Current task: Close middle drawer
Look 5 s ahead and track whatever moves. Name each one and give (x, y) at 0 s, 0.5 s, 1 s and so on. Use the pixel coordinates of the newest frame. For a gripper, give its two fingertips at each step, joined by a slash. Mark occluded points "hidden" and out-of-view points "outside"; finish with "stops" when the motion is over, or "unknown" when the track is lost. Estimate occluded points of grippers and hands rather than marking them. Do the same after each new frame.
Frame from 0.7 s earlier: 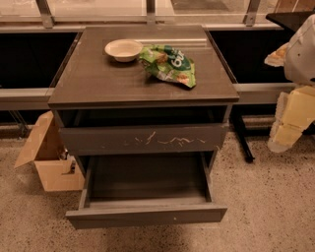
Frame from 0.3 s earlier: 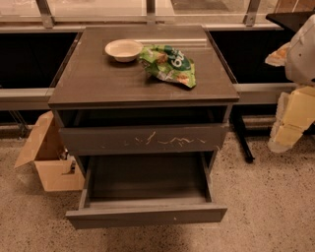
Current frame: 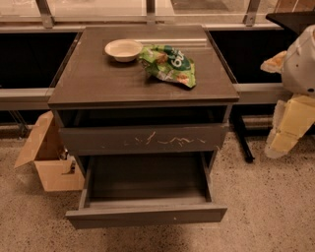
robot gripper: (262, 67)/(270, 155) (252, 83)/(262, 168) (237, 102)/(249, 185) (220, 123)/(235, 203) (203, 143)/(220, 222) (196, 154)/(214, 229) (189, 165)/(207, 235) (182, 176)/(200, 241) (176, 190)/(193, 243) (176, 210)/(181, 231) (176, 220)/(179, 224)

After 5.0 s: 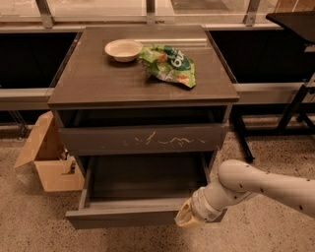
gray wooden drawer: (147, 191) (147, 191) (147, 191) (147, 191) (147, 190) (147, 188) (147, 183) (147, 177) (147, 174) stops
robot gripper: (176, 220)/(179, 224) (175, 225)/(178, 229) (175, 230)/(177, 234) (176, 228)/(178, 232) (178, 225)/(179, 230) (178, 219)/(182, 232) (181, 204)/(191, 242) (184, 194)/(194, 237) (186, 193)/(192, 224) (187, 194)/(189, 209) (189, 190)/(190, 199)

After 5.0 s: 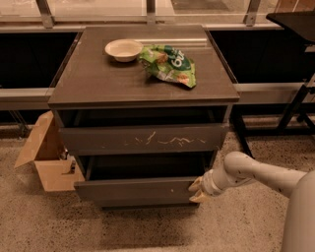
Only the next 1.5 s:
gray wooden drawer: (147, 174) (147, 167) (147, 164) (147, 164)
robot gripper: (189, 190)/(190, 199) (193, 175)/(198, 210) (197, 171)/(203, 215) (198, 171)/(206, 218)

